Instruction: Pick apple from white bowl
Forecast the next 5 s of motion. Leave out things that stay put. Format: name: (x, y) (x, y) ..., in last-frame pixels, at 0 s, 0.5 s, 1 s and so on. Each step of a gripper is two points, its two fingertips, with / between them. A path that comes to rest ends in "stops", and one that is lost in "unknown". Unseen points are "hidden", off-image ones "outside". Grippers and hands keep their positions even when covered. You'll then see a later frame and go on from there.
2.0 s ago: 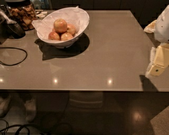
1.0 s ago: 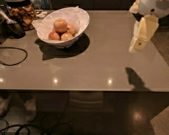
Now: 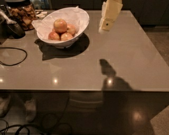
robot gripper with yellow fingers: (102, 32)/(102, 0) (89, 27)/(89, 0) (81, 24)/(81, 0) (75, 22)/(75, 0) (67, 22)/(66, 0) (64, 25)/(63, 1) (64, 27)/(63, 2) (64, 28)/(63, 4) (64, 30)/(63, 6) (65, 31)/(62, 8) (64, 31)/(62, 9)

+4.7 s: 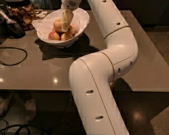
robot gripper with yellow fingers: (65, 31)/(62, 8) (64, 32)/(62, 9) (64, 32)/(61, 9) (66, 33)/(62, 11) (66, 34)/(62, 11) (66, 35)/(61, 12) (65, 36)/(59, 12) (64, 36)/(58, 13) (64, 37)/(58, 13) (65, 37)/(59, 14) (65, 38)/(60, 17)

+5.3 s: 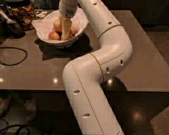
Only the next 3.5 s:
red-yellow apple: (60, 26) (60, 26) (60, 26) (60, 26) (57, 24) (53, 22) (51, 18) (51, 17)
robot gripper with yellow fingers: (65, 38)/(60, 19) (64, 34)/(60, 22) (63, 32)/(60, 23) (63, 32)/(60, 23) (61, 31)/(57, 21) (58, 29)/(53, 19) (56, 27)/(51, 16) (56, 26)/(51, 14)

